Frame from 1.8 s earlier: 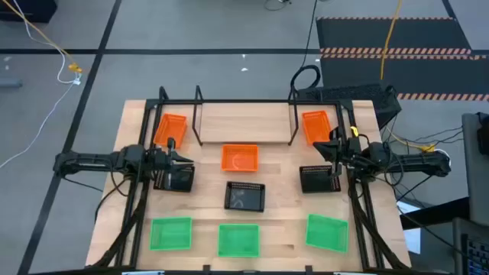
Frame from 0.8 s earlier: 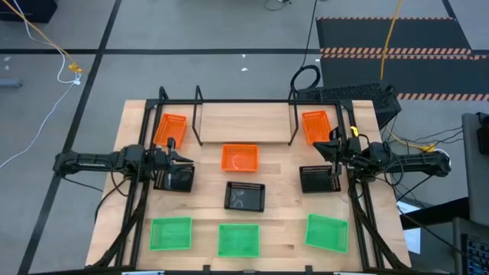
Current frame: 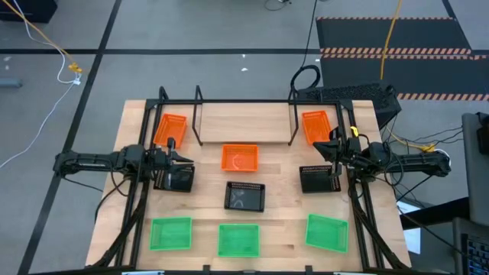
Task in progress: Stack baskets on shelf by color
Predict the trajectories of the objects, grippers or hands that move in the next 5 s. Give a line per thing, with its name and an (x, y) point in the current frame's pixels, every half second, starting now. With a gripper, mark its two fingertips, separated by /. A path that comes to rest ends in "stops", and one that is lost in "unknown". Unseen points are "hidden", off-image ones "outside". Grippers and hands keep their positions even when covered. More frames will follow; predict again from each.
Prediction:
orange plastic basket: (170, 131) (170, 131) (170, 131) (170, 131) (170, 131) (170, 131) (170, 131) (170, 131) (170, 131) (170, 124) (169, 114)
robot's left gripper: (194, 162)/(194, 165) (194, 162)/(194, 165) (194, 162)/(194, 165) (191, 159)/(191, 161) (191, 149)/(191, 152) (177, 120)/(178, 121) (173, 122)/(179, 124) (156, 120)/(168, 122) (155, 124)/(162, 126) (160, 129)/(161, 129) (161, 120)/(161, 120)
robot's right gripper: (311, 146)/(311, 146) (311, 146)/(311, 146) (311, 146)/(311, 146) (312, 146)/(312, 146) (307, 148)/(307, 148) (313, 130)/(315, 126) (307, 132)/(311, 127) (301, 141)/(304, 136) stops

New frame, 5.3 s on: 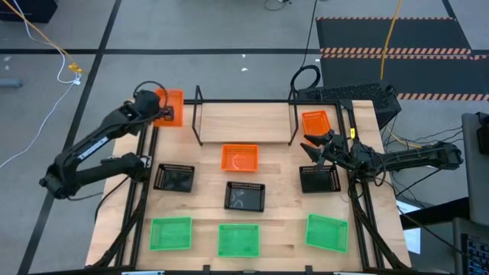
orange plastic basket: (168, 108) (189, 97) (224, 101) (238, 112) (230, 114) (222, 116) (217, 121) (214, 120) stops
robot's left gripper: (158, 105)/(158, 105) (181, 92)/(181, 92) (218, 96)/(218, 96) (229, 111)/(229, 111) (214, 110)/(214, 110) (210, 111)/(211, 111) (209, 110)/(213, 111) (217, 114)/(220, 121) (213, 127)/(213, 134) (209, 132)/(210, 139) (216, 132)/(216, 133)

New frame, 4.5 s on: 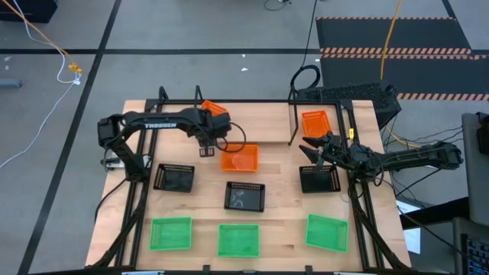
orange plastic basket: (240, 157) (240, 157) (240, 157) (240, 157) (240, 157) (240, 157) (240, 157) (240, 157) (240, 157) (244, 159) (250, 161)
robot's left gripper: (209, 132)/(210, 139) (216, 132)/(216, 133) (227, 132)/(227, 132) (226, 137)/(226, 137) (227, 131)/(228, 136) (234, 136)/(231, 143) (228, 160)/(221, 164) (225, 160)/(218, 162) (227, 153)/(221, 156) (227, 158)/(227, 158) (236, 163)/(235, 164)

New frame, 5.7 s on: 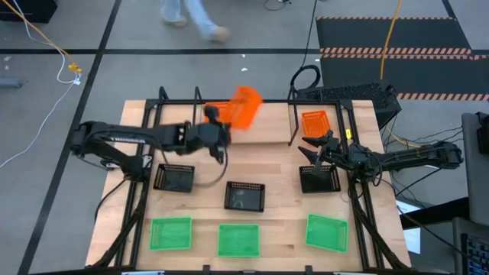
orange plastic basket: (242, 108) (231, 112) (219, 116) (216, 117) (215, 118) (215, 118) (216, 118) (215, 117) (212, 118) stops
robot's left gripper: (230, 122)/(230, 122) (218, 118)/(219, 119) (216, 126)/(217, 127) (218, 122)/(221, 128) (224, 120)/(228, 128) (221, 118)/(224, 126) (221, 122)/(224, 130) (225, 126)/(225, 127) (221, 128)/(221, 128) (223, 131)/(223, 132) (221, 129)/(222, 137)

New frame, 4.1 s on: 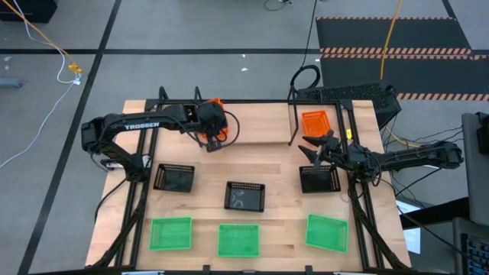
robot's left gripper: (220, 129)/(220, 129) (223, 130)/(224, 133) (221, 131)/(221, 139) (222, 135)/(221, 140) (223, 136)/(222, 137) (224, 130)/(224, 133) (226, 128)/(227, 132) (268, 119)/(269, 129) (303, 132)/(304, 143) (285, 146)/(284, 156) (255, 114)/(256, 126)
robot's right gripper: (298, 145)/(302, 137) (299, 144)/(303, 137) (299, 144)/(303, 137) (299, 144)/(303, 137) (299, 144)/(303, 137) (298, 144)/(303, 137) (297, 149)/(300, 141) (298, 147)/(302, 139) (318, 128)/(323, 122) (319, 138)/(324, 132) (311, 141)/(315, 135)

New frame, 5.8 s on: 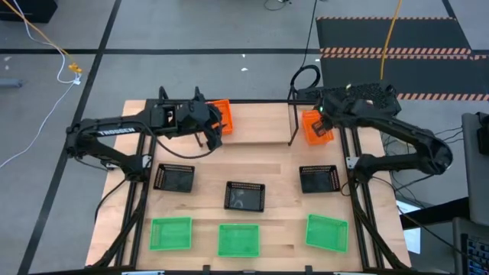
orange plastic basket: (318, 127) (318, 127) (317, 127) (316, 127) (319, 120) (325, 103) (304, 103) (283, 102) (265, 101) (248, 99) (222, 95)
robot's left gripper: (224, 115)/(227, 125) (221, 121)/(225, 131) (222, 120)/(225, 131) (221, 120)/(224, 130) (221, 119)/(224, 130) (253, 123)/(254, 135) (267, 145)/(265, 151) (262, 121)/(260, 127) (255, 116)/(254, 119) (240, 115)/(240, 115) (220, 118)/(220, 119)
robot's right gripper: (326, 119)/(332, 115) (324, 120)/(330, 118) (323, 116)/(329, 115) (324, 115)/(325, 115) (331, 104)/(331, 104) (338, 94)/(338, 94) (300, 95)/(300, 95) (283, 96)/(283, 96) (282, 96)/(282, 96) (281, 106)/(285, 101) (282, 131)/(285, 124)

